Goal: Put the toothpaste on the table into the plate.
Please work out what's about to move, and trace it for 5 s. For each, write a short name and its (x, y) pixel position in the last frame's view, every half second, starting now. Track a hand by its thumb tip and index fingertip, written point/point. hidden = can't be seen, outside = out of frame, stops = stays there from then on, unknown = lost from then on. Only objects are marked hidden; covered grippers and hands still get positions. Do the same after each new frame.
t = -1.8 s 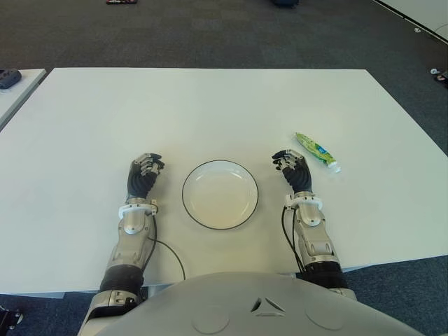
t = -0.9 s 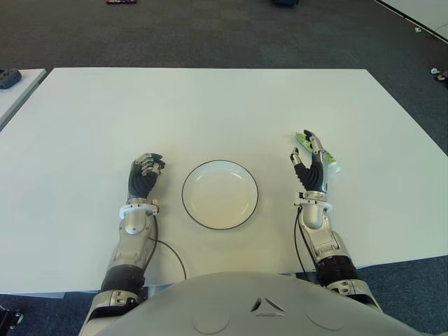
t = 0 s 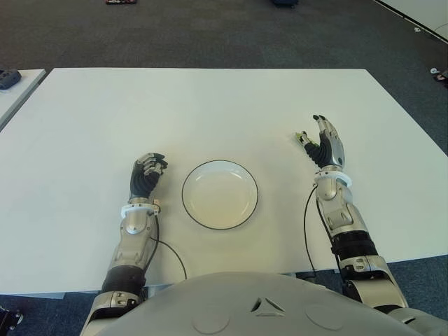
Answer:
green toothpaste tube: (317, 151) (317, 151) (317, 151) (317, 151) (317, 151) (317, 151) (313, 151) (304, 149) (301, 150) stops
right robot hand: (298, 135)/(314, 117) (305, 127)/(315, 116) (307, 127)/(317, 119) (312, 134)/(323, 127) (316, 141)/(327, 135) (317, 145)/(328, 139) (311, 145)/(321, 138) (302, 144)/(315, 134) (297, 144)/(316, 131) (296, 143)/(316, 128) (292, 140)/(313, 123)

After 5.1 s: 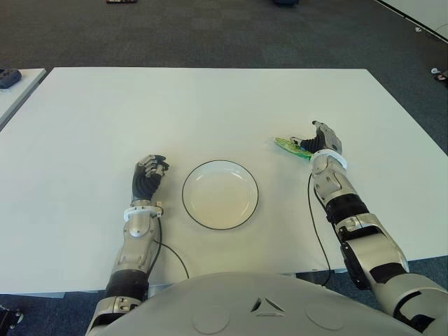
left robot hand: (161, 165)/(165, 158) (161, 165)/(165, 158) (161, 164)/(166, 158) (161, 164)/(166, 157) (161, 164)/(165, 157) (159, 165)/(164, 158) (156, 168)/(160, 161) (154, 168)/(158, 162) stops
right robot hand: (291, 139)/(312, 123) (291, 140)/(311, 122) (296, 141)/(307, 125) (298, 142)/(303, 129) (299, 145)/(301, 133) (300, 146)/(301, 134) (295, 154)/(295, 139) (293, 156)/(293, 141) stops

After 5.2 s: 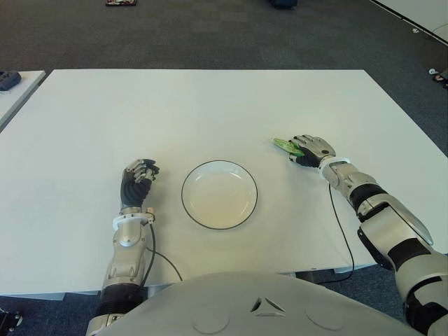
green toothpaste tube: (299, 151) (301, 151) (305, 150) (304, 151) (303, 150) (300, 143) (292, 130) (266, 141) (239, 154) (218, 170) (214, 186)
right robot hand: (290, 157)/(289, 141) (290, 154)/(287, 139) (293, 149)/(289, 139) (292, 149)/(290, 139) (290, 148)/(289, 137) (288, 142)/(286, 131) (279, 132)/(277, 118) (257, 146)/(250, 133) (234, 163)/(221, 151) (218, 183)/(202, 172) (213, 199)/(197, 192)

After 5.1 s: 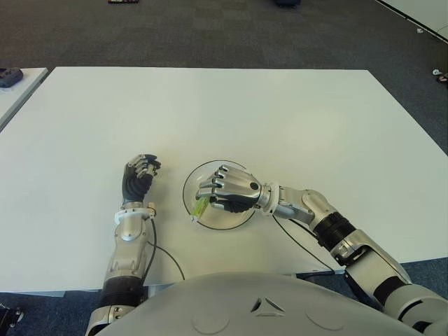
green toothpaste tube: (214, 190) (217, 193) (224, 189) (227, 185) (230, 182) (232, 183) (231, 189) (231, 195) stops
right robot hand: (211, 204)/(196, 197) (215, 207)/(199, 201) (219, 199)/(204, 192) (221, 193)/(207, 187) (224, 189)/(210, 183) (227, 185)/(212, 174) (228, 184)/(212, 159) (229, 181)/(213, 144) (242, 165)/(233, 134) (259, 151)/(262, 130) (275, 137)/(291, 125)

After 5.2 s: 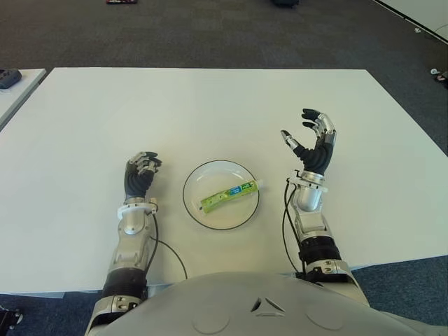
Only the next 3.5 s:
right robot hand: (282, 131)/(302, 123) (293, 139)/(298, 144) (300, 148)/(297, 143) (294, 152)/(290, 146) (288, 154)/(283, 148) (274, 162)/(270, 157) stops

